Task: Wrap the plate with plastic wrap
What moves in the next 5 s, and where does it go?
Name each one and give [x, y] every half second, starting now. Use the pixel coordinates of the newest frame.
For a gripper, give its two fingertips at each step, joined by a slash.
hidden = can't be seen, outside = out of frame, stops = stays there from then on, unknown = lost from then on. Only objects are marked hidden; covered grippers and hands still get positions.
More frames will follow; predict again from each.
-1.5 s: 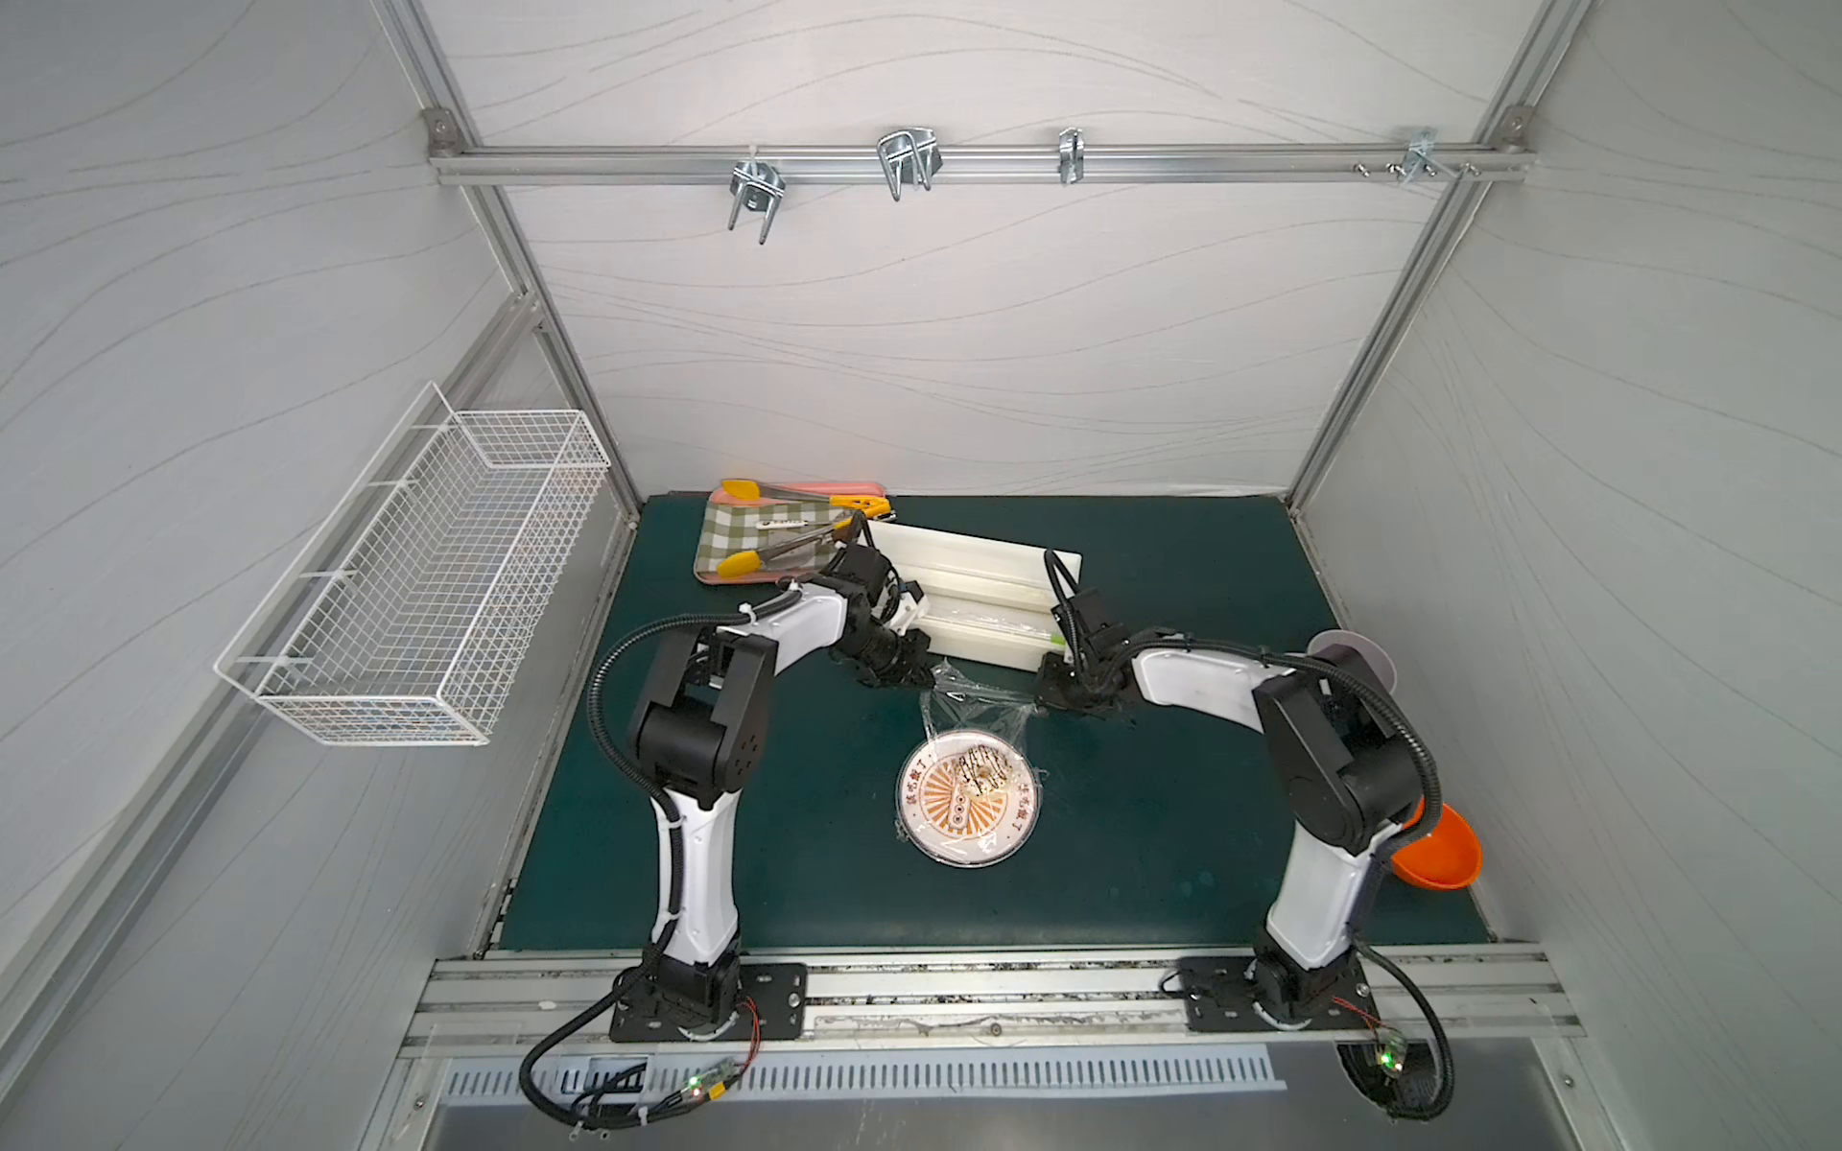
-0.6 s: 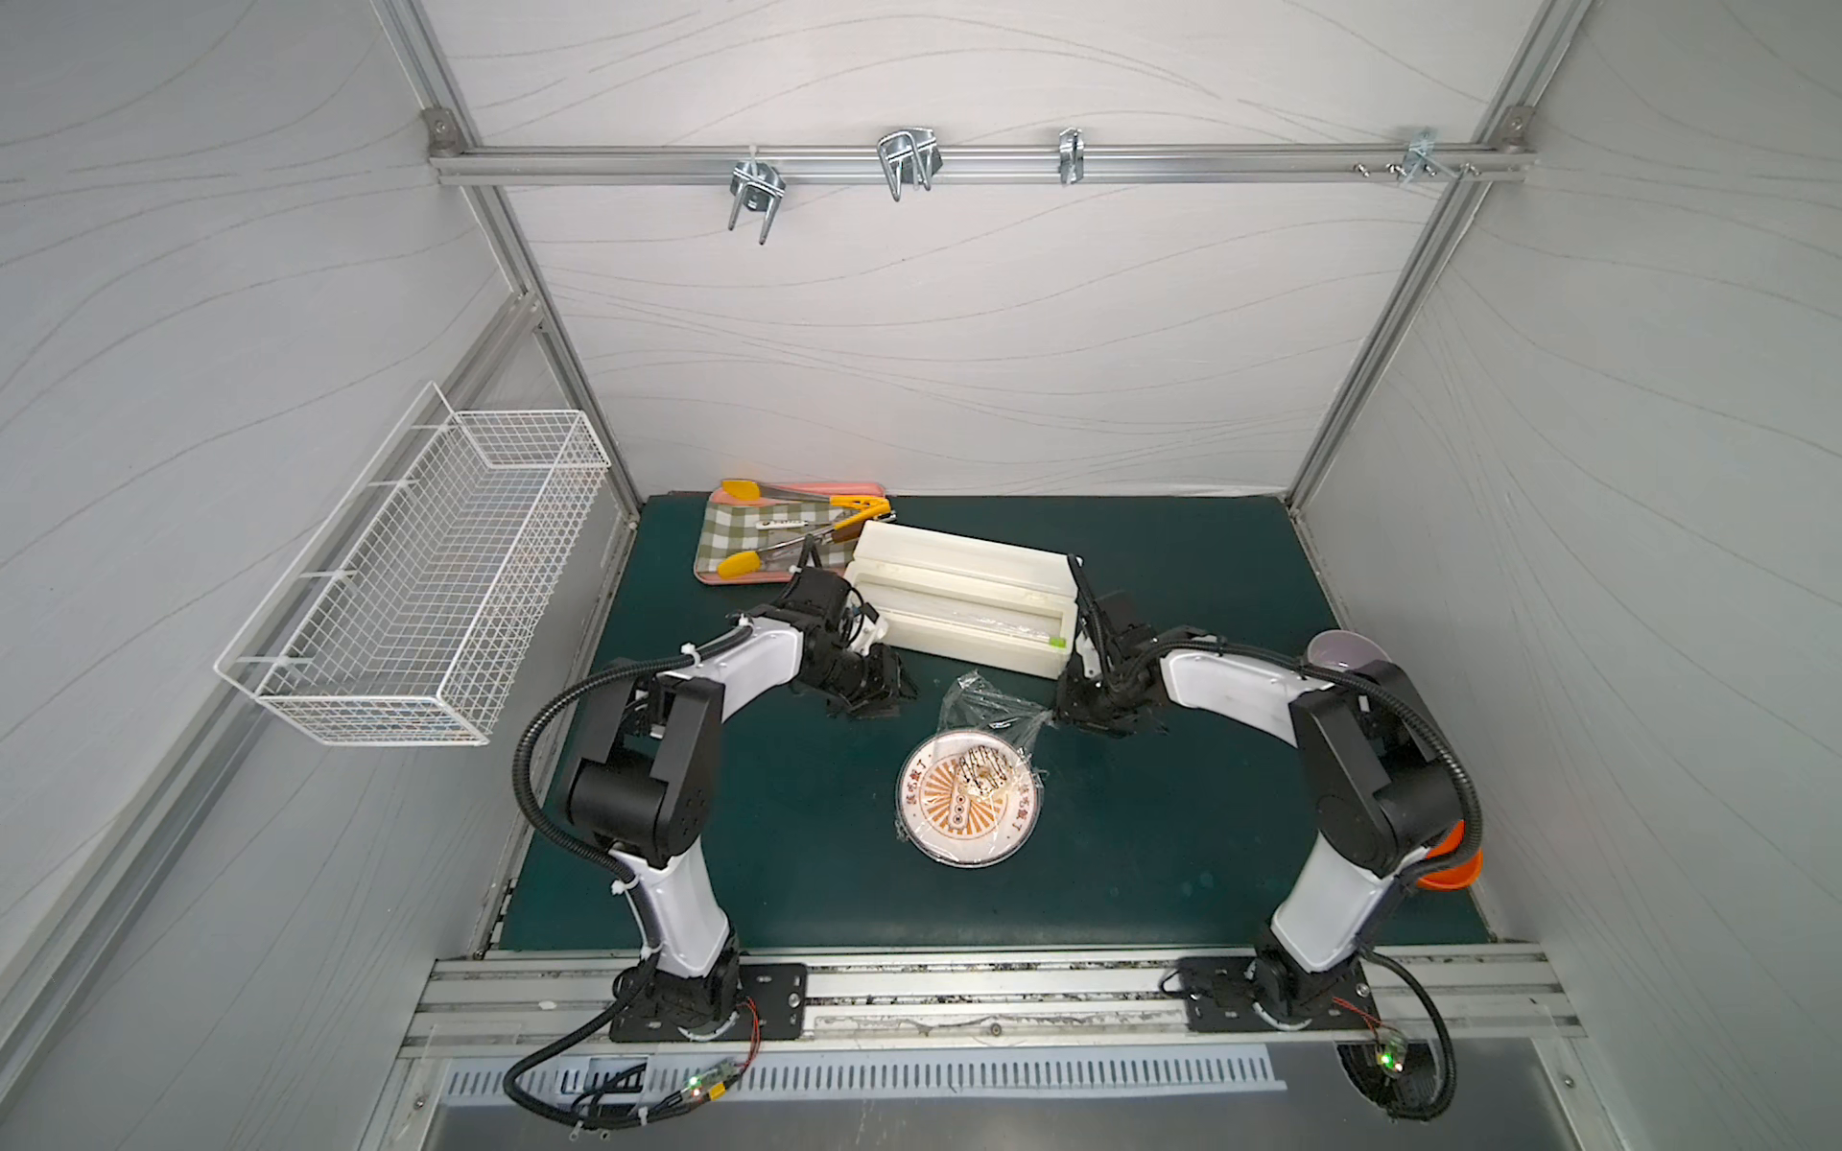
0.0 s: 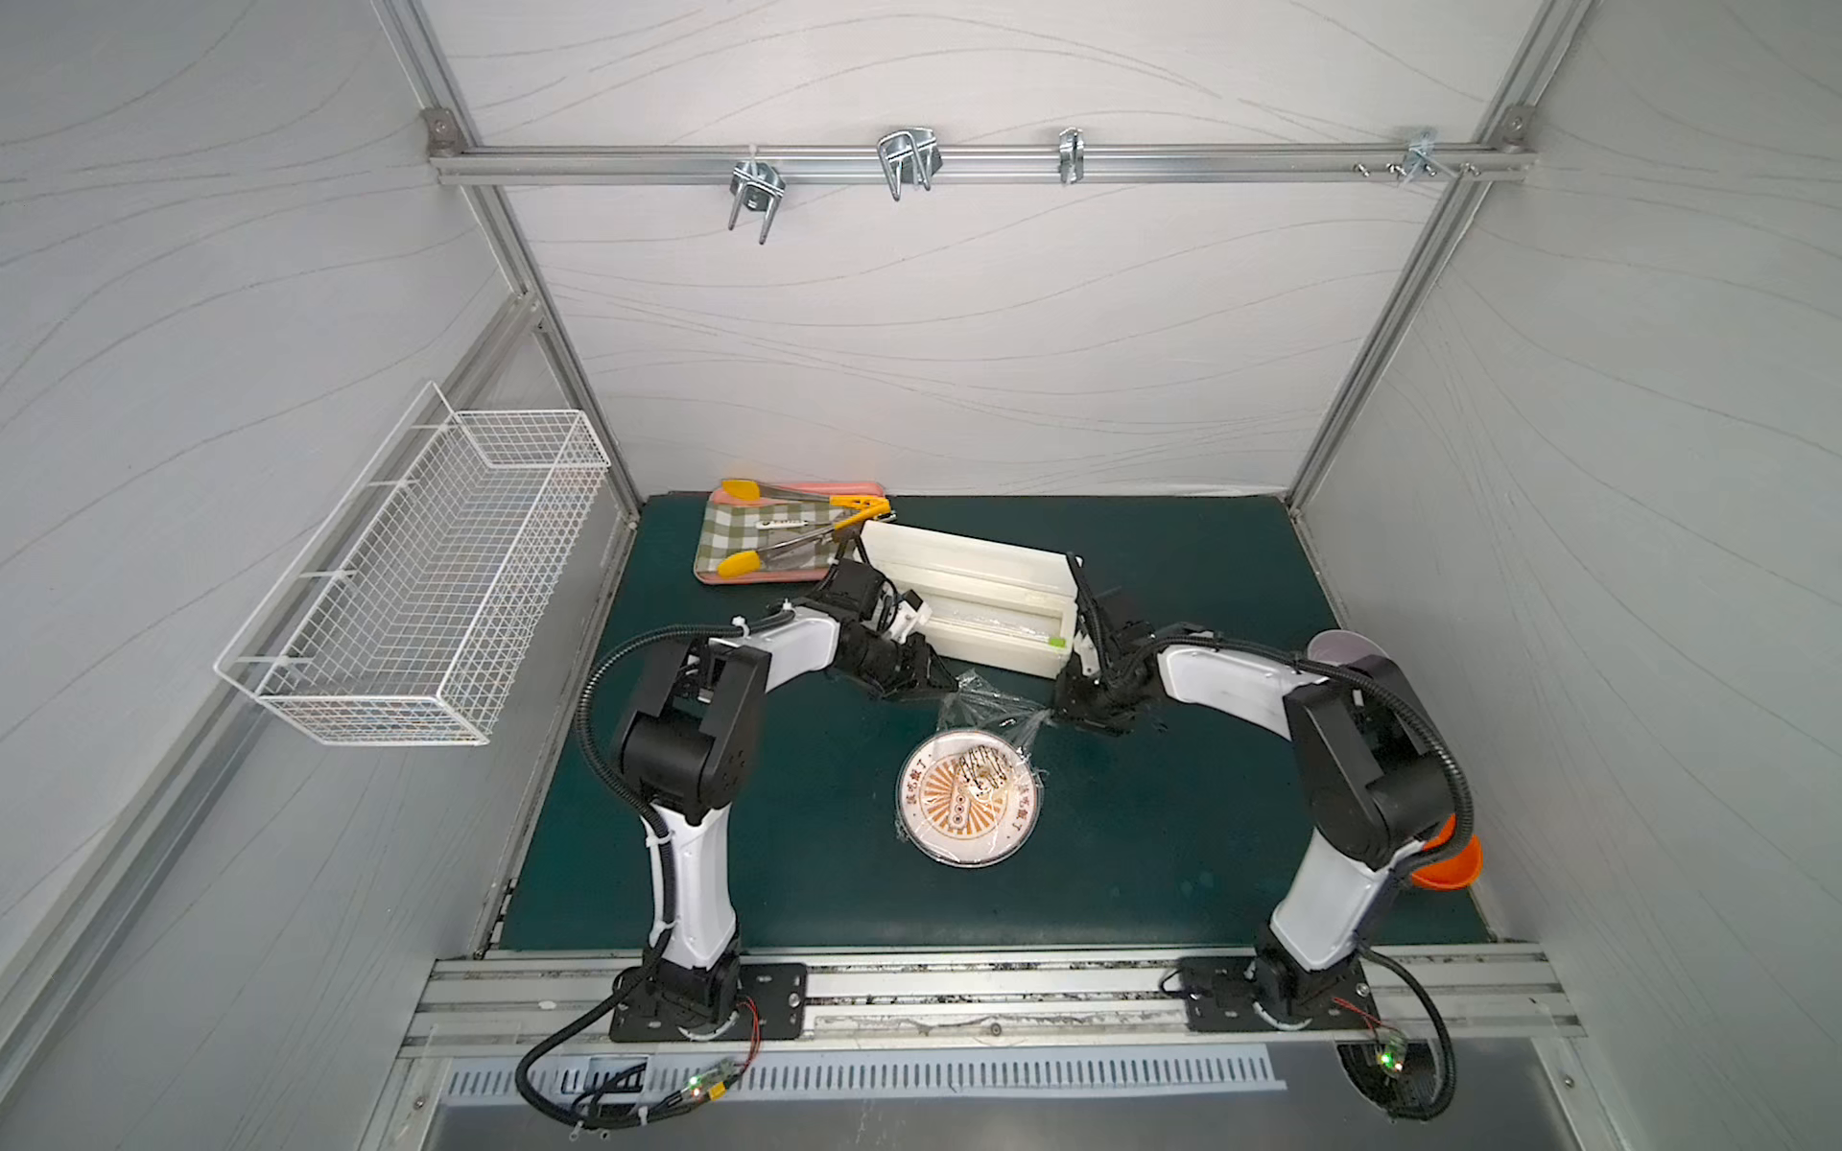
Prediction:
robot's left gripper: [945, 691]/[956, 687] [946, 700]/[960, 697] [931, 690]/[932, 689] [911, 685]/[915, 684] [870, 732]/[895, 722] [891, 837]/[917, 821] [916, 822]/[931, 810] [921, 795]/[923, 793] [909, 775]/[911, 773] [904, 791]/[906, 789] [902, 799]/[904, 798]
robot's right gripper: [1042, 717]/[1070, 724] [1042, 713]/[1069, 720] [1040, 703]/[1055, 708] [1024, 683]/[1049, 690] [1057, 726]/[1085, 738] [1027, 798]/[1049, 808] [1017, 800]/[1021, 803] [1008, 790]/[1026, 804] [1076, 679]/[1091, 691] [1036, 688]/[1055, 697] [1049, 660]/[1074, 669]

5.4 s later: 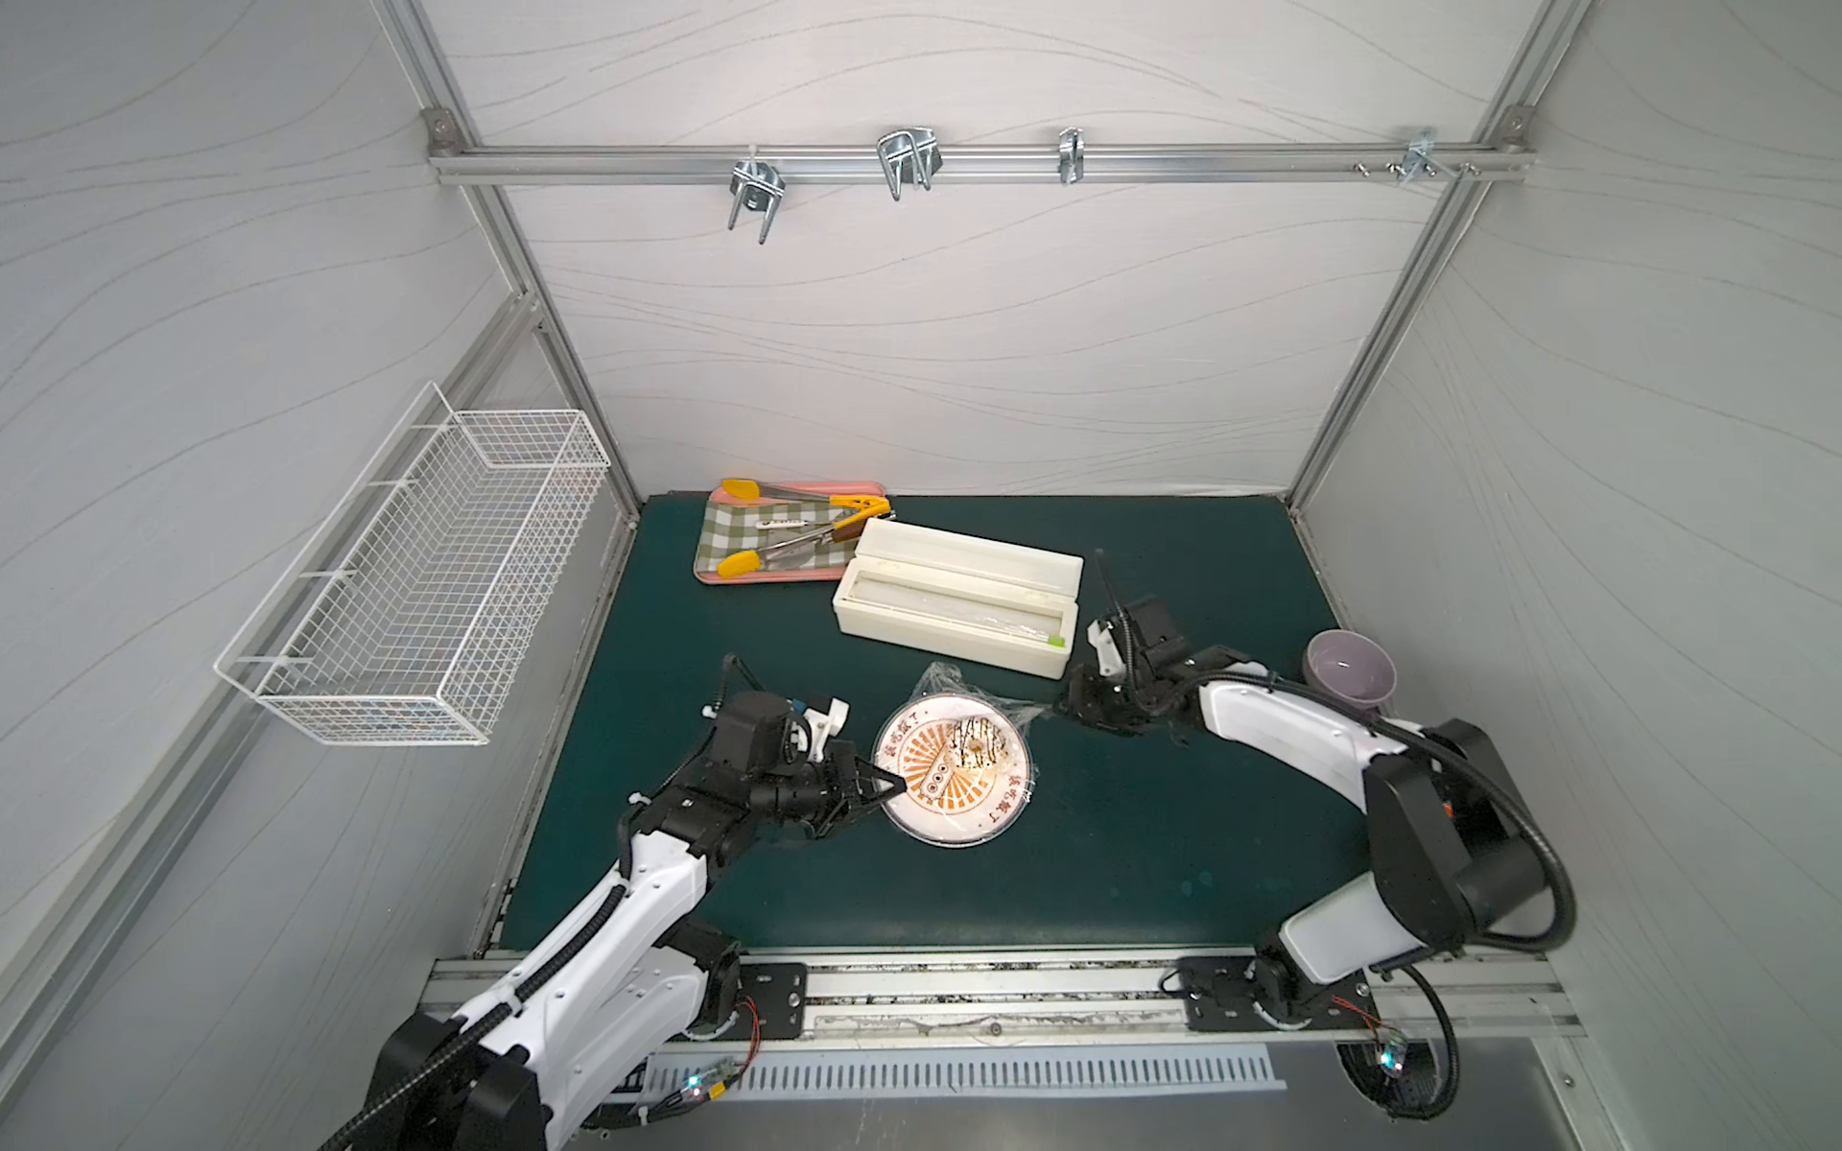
white plate with orange pattern: [953, 768] [961, 722] [964, 737] [957, 713] [949, 692] [939, 708] [949, 746] [961, 781] [967, 794] [974, 791] [987, 785]
clear plastic wrap sheet: [958, 754] [970, 705] [973, 725] [962, 707] [951, 692] [942, 709] [950, 745] [961, 777] [967, 788] [974, 786] [987, 782]
robot's left gripper: [903, 785]/[904, 783] [909, 739]/[910, 737] [910, 750]/[911, 748] [910, 706]/[911, 704] [904, 714]/[904, 712] [898, 732]/[899, 730] [911, 752]/[913, 750] [920, 810]/[922, 808] [901, 825]/[925, 806] [878, 781]/[910, 757] [944, 820]/[977, 808]
robot's right gripper: [1052, 705]/[1077, 711] [1066, 684]/[1102, 661] [1058, 664]/[1088, 630] [1031, 691]/[1031, 690] [977, 748]/[984, 737] [997, 799]/[1006, 778] [1020, 735]/[1045, 745] [1032, 768]/[1064, 778] [1029, 785]/[1059, 795] [1014, 803]/[1032, 809] [1026, 744]/[1054, 753]

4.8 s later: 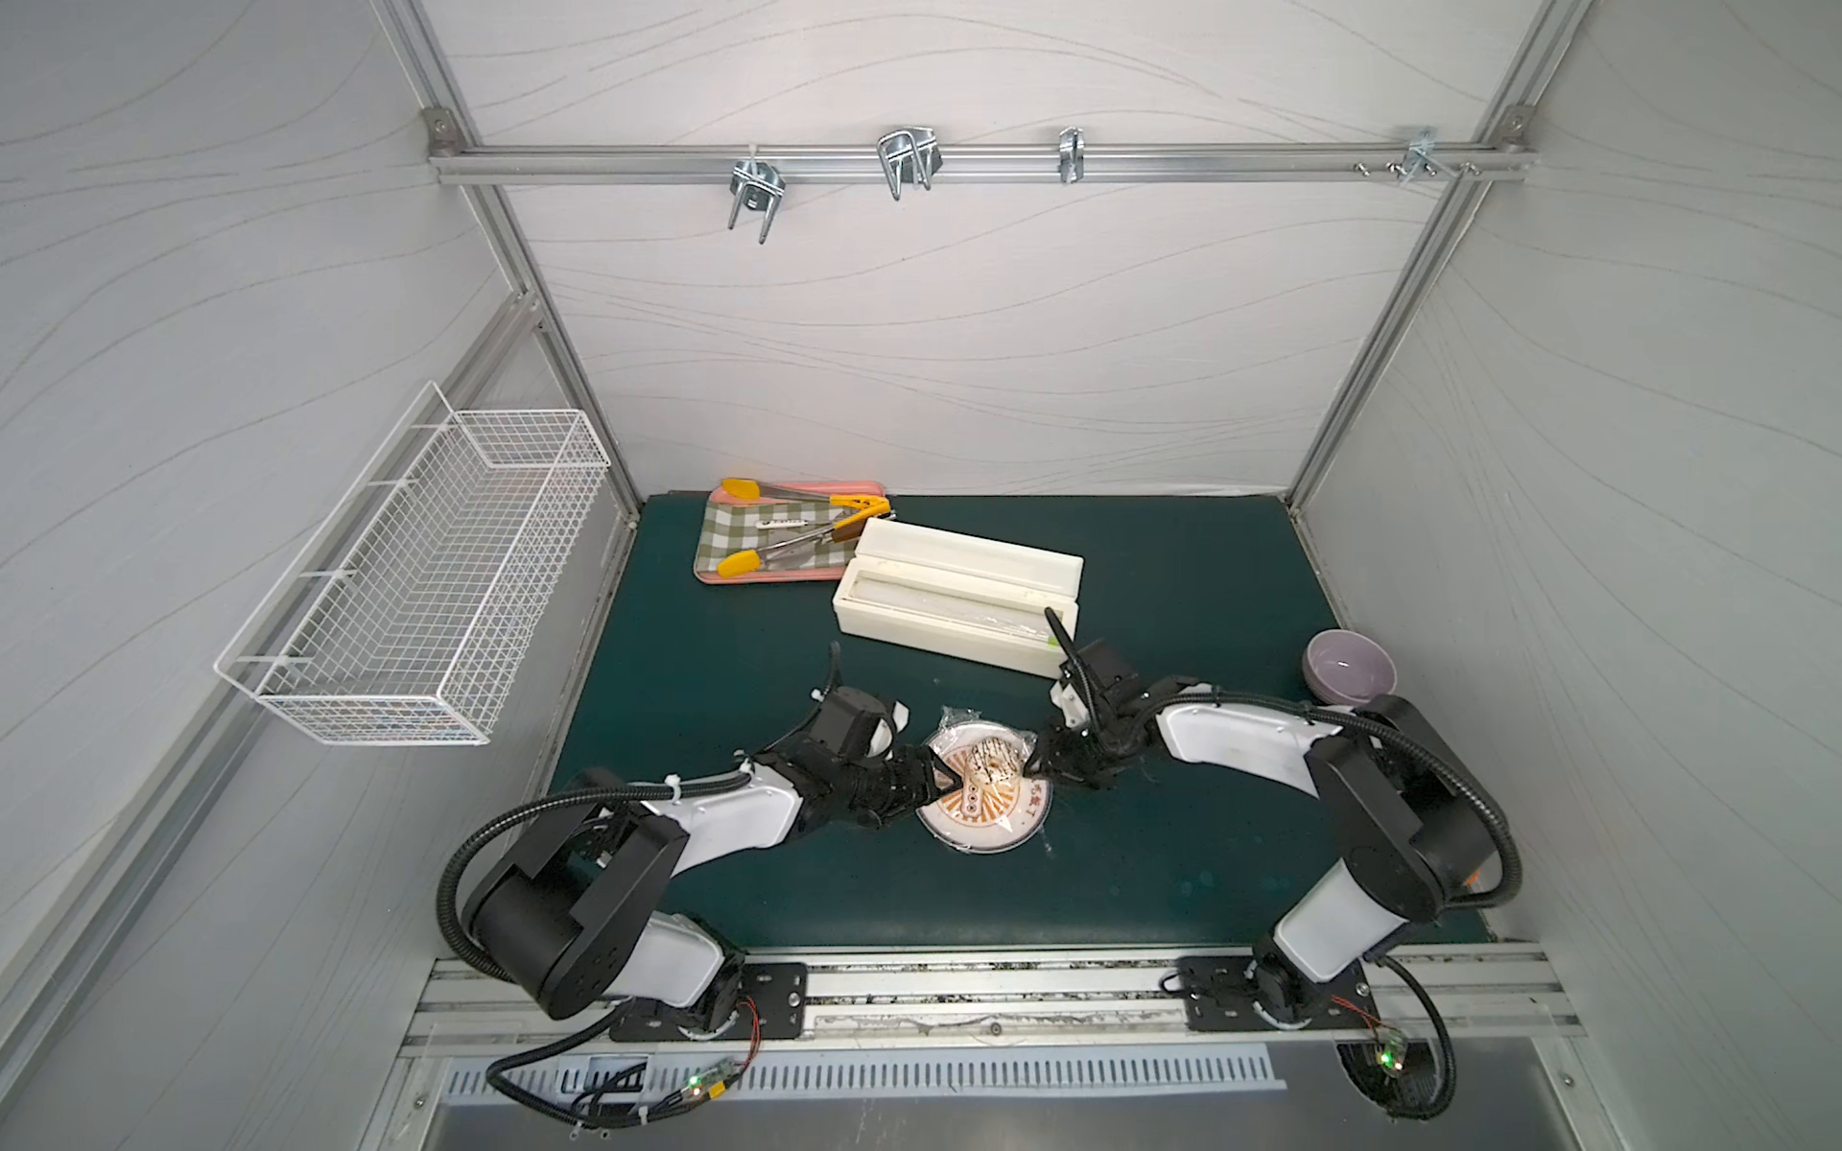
white plate with orange pattern: [984, 786] [990, 784] [993, 783] [989, 780] [979, 775] [973, 771] [977, 763] [986, 738] stops
clear plastic wrap sheet: [984, 783] [990, 781] [993, 780] [988, 778] [977, 772] [970, 768] [977, 760] [986, 738] stops
robot's left gripper: [931, 798]/[963, 783] [890, 759]/[921, 740] [926, 740]/[946, 728] [944, 727]/[944, 726] [916, 725]/[916, 725] [905, 724]/[905, 724] [918, 743]/[919, 742] [947, 725]/[950, 716] [901, 728]/[912, 701] [918, 730]/[929, 721] [929, 746]/[938, 740]
robot's right gripper: [1019, 773]/[1037, 779] [1043, 747]/[1072, 756] [1033, 784]/[1058, 793] [1038, 784]/[1049, 789] [1032, 773]/[1034, 774] [1031, 772]/[1032, 773] [1032, 759]/[1033, 760] [1040, 737]/[1041, 738] [1053, 737]/[1054, 737] stops

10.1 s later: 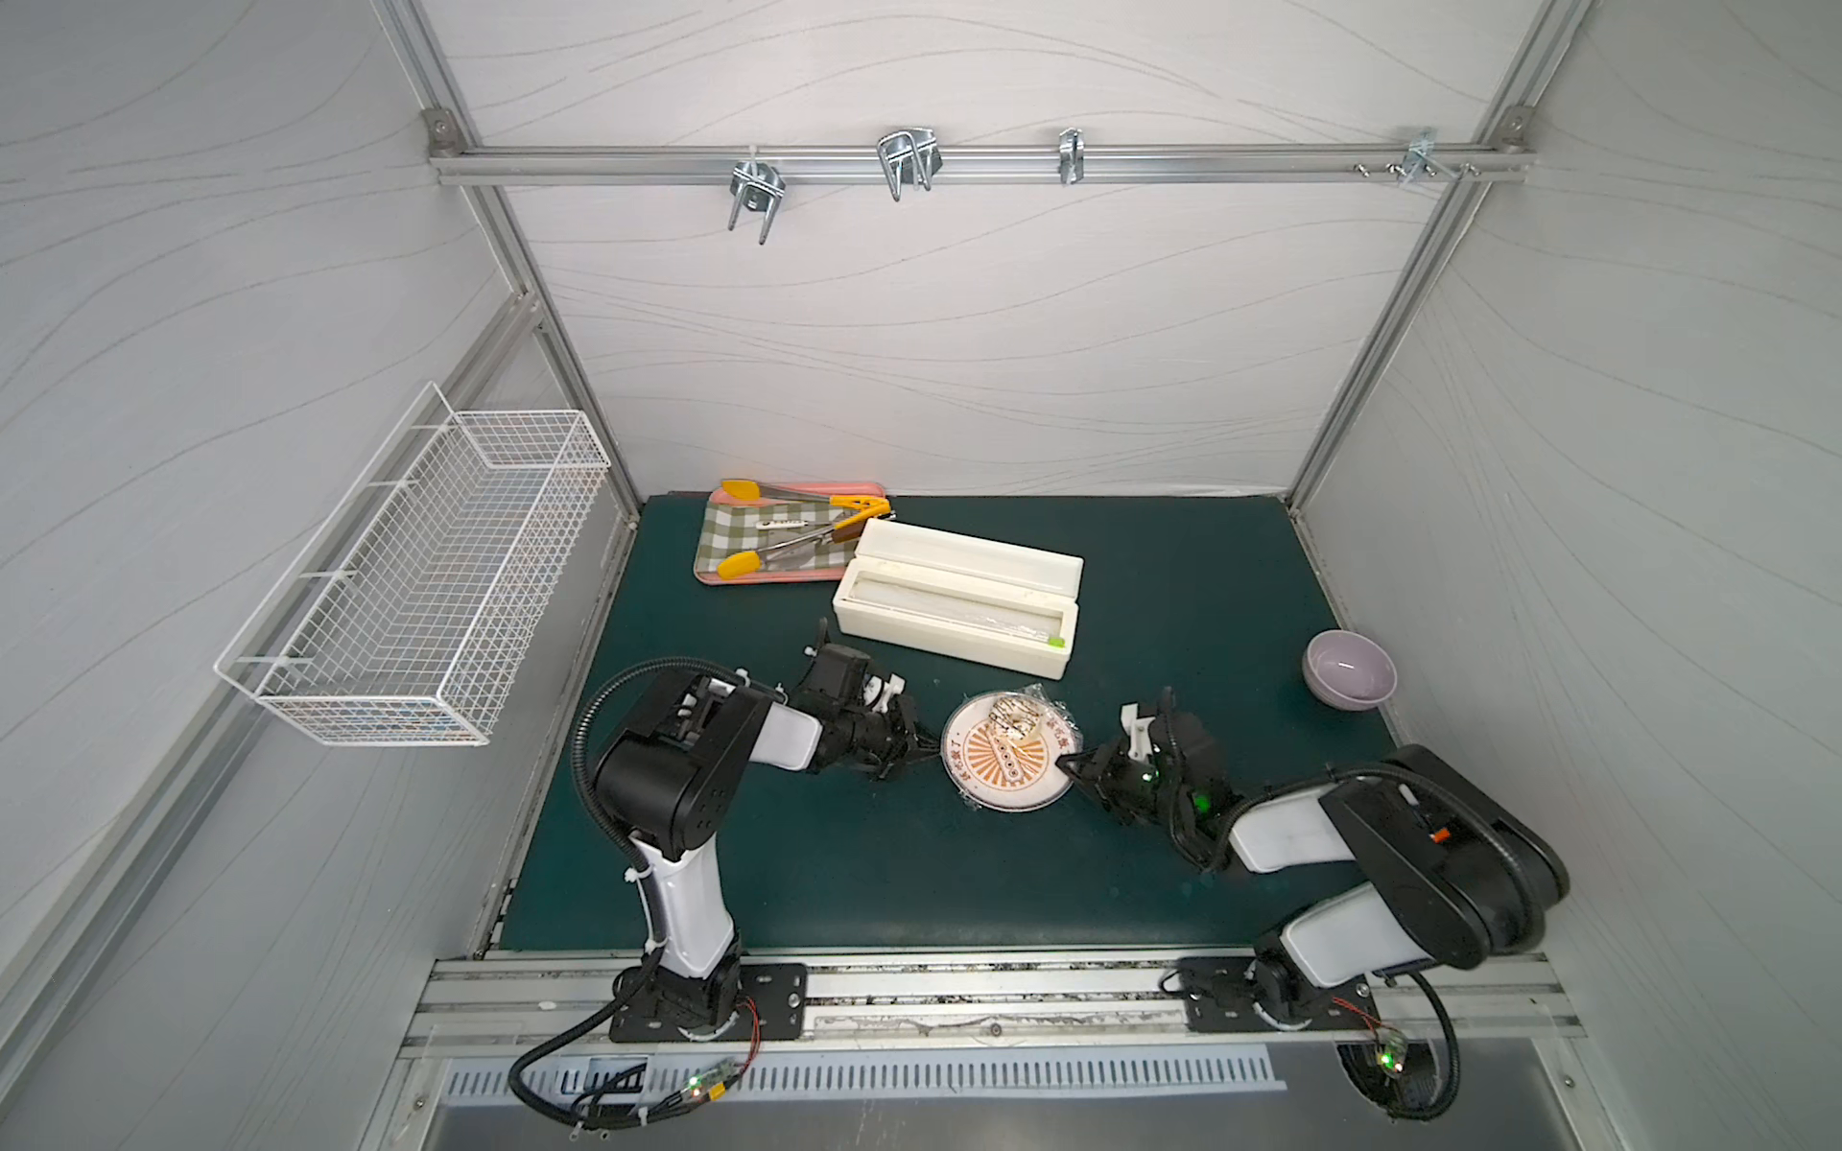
robot's left gripper: [952, 747]/[953, 747] [955, 751]/[960, 743] [896, 774]/[909, 760] [909, 779]/[930, 764] [944, 785]/[954, 780] [951, 780]/[952, 780] [928, 756]/[938, 751] [911, 776]/[935, 763] [930, 801]/[948, 791] [945, 794]/[947, 792] [945, 792]/[947, 791]
robot's right gripper: [1053, 762]/[1054, 763] [1066, 755]/[1067, 757] [1062, 777]/[1064, 779] [1077, 795]/[1107, 818] [1067, 758]/[1101, 769] [1061, 770]/[1071, 773] [1041, 780]/[1057, 789] [1070, 761]/[1088, 769] [1065, 756]/[1065, 756] stops

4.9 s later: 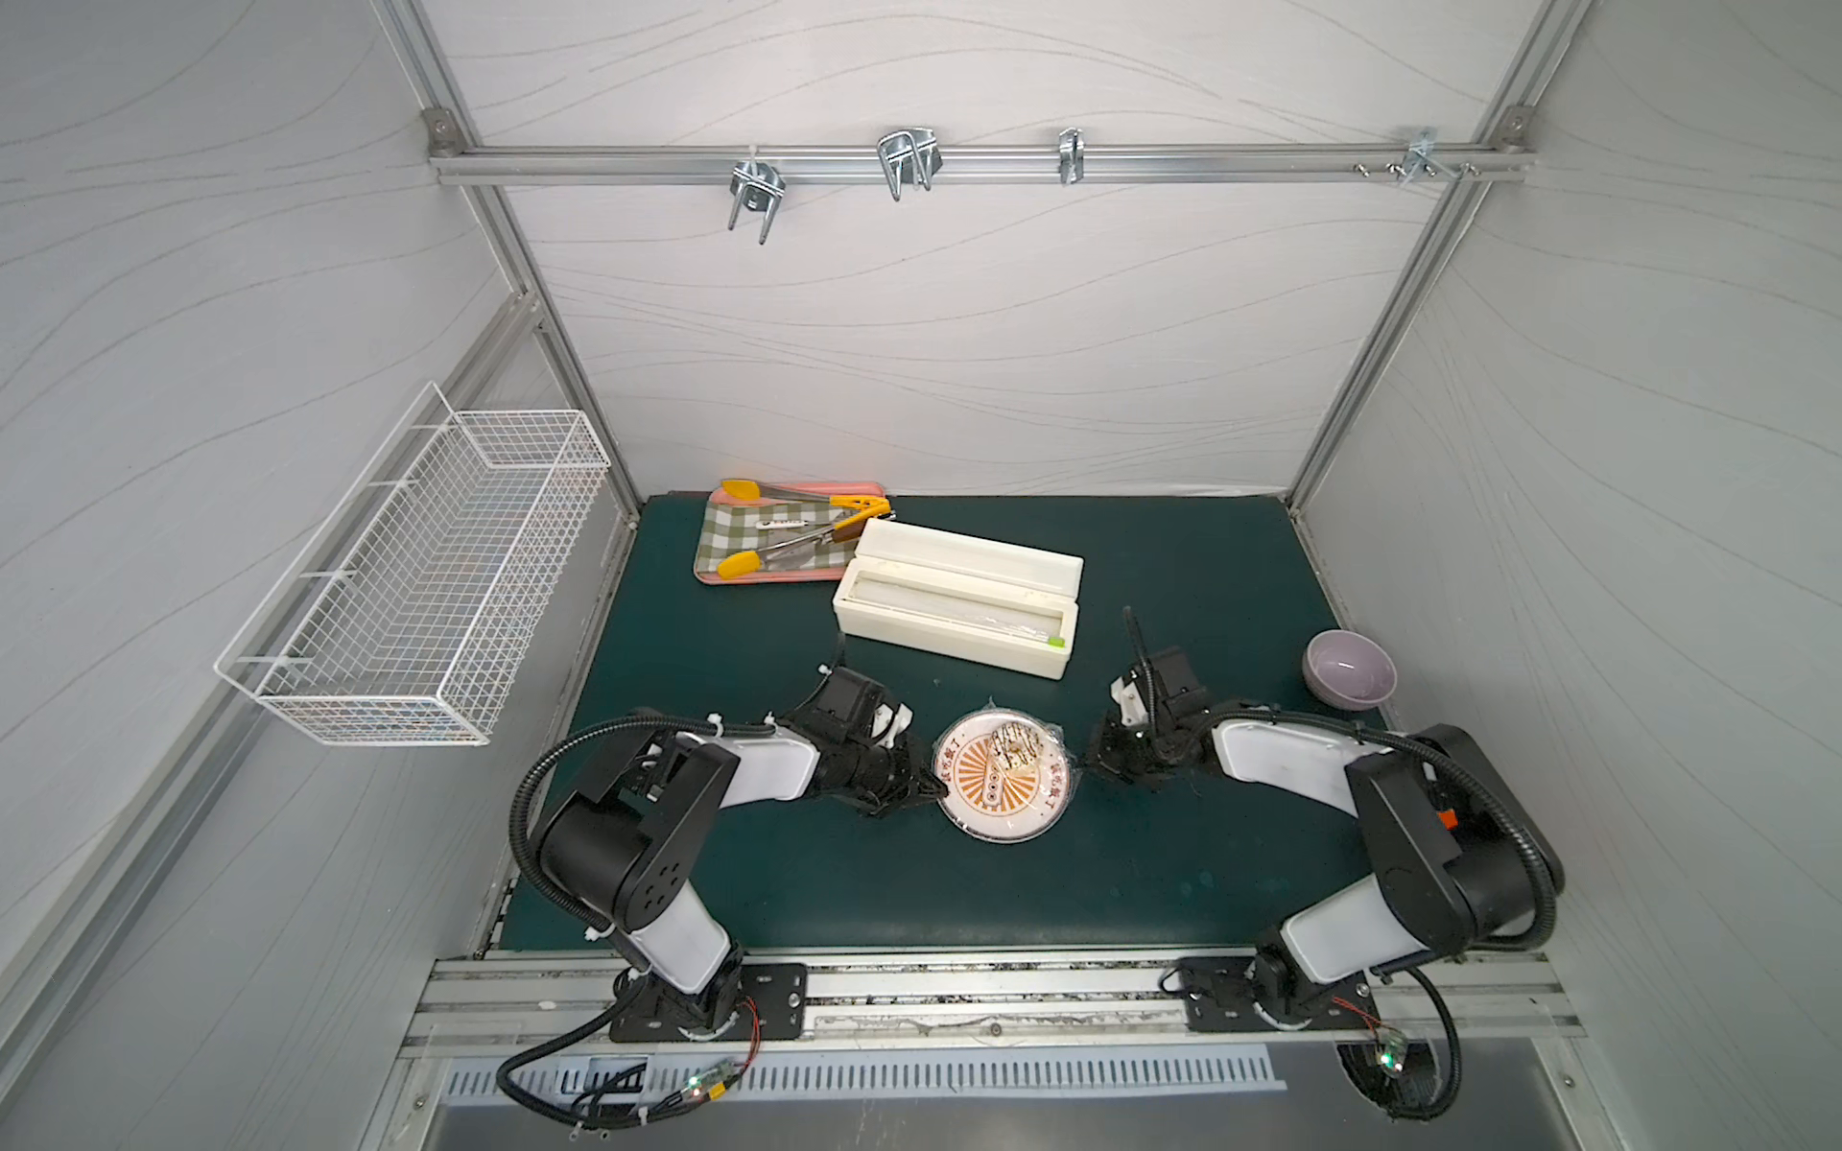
robot's left gripper: [945, 793]/[947, 792] [939, 789]/[940, 788] [934, 779]/[935, 777] [933, 782]/[934, 781] [936, 787]/[942, 784] [897, 765]/[919, 750] [930, 747]/[930, 746] [933, 744]/[933, 744] [928, 751]/[928, 751] [917, 754]/[930, 749] [928, 779]/[936, 776]
robot's right gripper: [1076, 764]/[1076, 764] [1049, 773]/[1049, 773] [1024, 785]/[1036, 798] [1073, 787]/[1099, 802] [1058, 761]/[1081, 772] [1049, 749]/[1072, 758] [1047, 754]/[1063, 760] [1051, 760]/[1055, 762] [1047, 762]/[1064, 769] [1067, 731]/[1084, 734] [1061, 754]/[1065, 755]

